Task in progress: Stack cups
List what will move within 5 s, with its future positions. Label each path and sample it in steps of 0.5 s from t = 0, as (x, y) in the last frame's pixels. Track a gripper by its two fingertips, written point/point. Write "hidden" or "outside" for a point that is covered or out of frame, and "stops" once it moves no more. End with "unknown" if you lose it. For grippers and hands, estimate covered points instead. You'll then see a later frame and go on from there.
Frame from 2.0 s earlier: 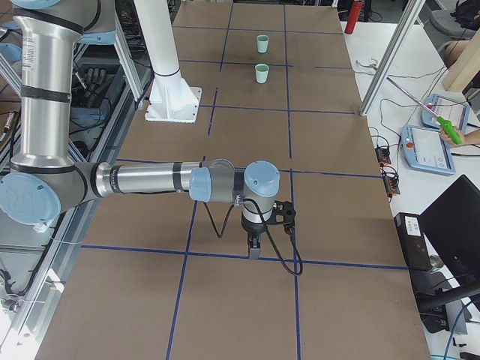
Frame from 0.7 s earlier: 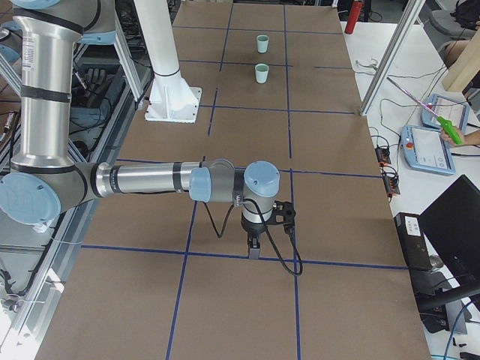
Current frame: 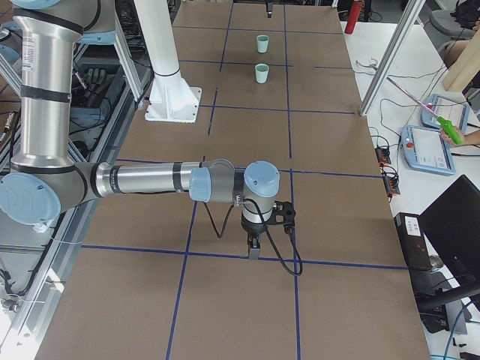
pale green cup: (263, 43) (263, 43) (263, 43) (263, 43) (263, 43) (263, 36) (263, 29) (264, 21) (264, 35) (264, 49) (264, 55)
right gripper: (269, 18)/(269, 14) (265, 31)/(265, 27) (264, 35)/(264, 31) (263, 37)/(263, 34) (263, 40)/(263, 37) (263, 32)/(263, 30) (263, 24)/(263, 22) (263, 16)/(264, 14) (264, 30)/(264, 29) (264, 45)/(265, 43) (264, 51)/(265, 49)

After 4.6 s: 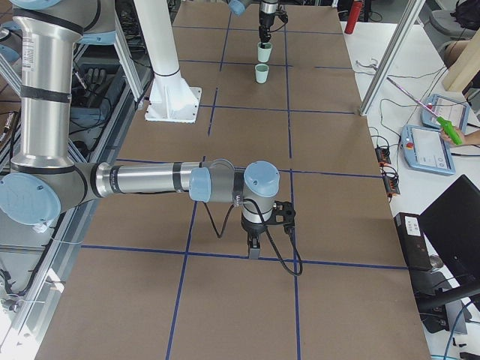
pale green cup: (264, 52) (264, 56) (264, 60) (261, 70) stops
right gripper: (264, 47)/(265, 46) (264, 51)/(265, 50) (265, 55)/(266, 53) (264, 58)/(266, 54) (266, 55)/(269, 51) (273, 39)/(274, 35) (280, 17)/(282, 13) outside outside outside outside

